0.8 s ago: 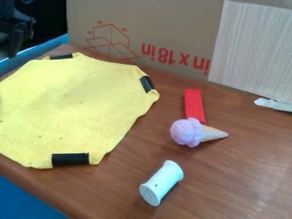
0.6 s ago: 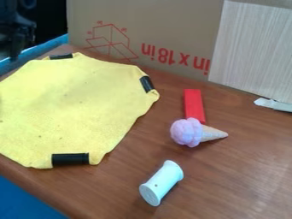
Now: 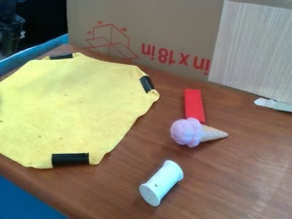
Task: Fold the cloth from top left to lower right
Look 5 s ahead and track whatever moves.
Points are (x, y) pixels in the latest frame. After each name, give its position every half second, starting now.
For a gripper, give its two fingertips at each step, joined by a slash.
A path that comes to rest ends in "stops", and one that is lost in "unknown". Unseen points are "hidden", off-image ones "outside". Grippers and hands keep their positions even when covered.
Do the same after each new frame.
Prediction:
black robot gripper: (7, 56)/(1, 48) (10, 55)/(1, 49) (19, 49)/(6, 44) (28, 43)/(10, 40) (35, 48)/(17, 43) (41, 51)/(23, 46) (51, 53)/(33, 46) (61, 57)/(43, 49) (61, 59)/(48, 52) (59, 61)/(51, 56) (53, 65)/(51, 61)

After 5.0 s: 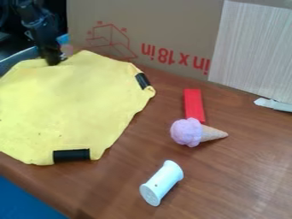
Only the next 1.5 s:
yellow cloth with black tape: (65, 105) (65, 108) (65, 111) (65, 114)
black robot gripper: (53, 65)/(51, 61) (46, 76)/(49, 72) (41, 86)/(47, 82) (40, 96)/(45, 91)

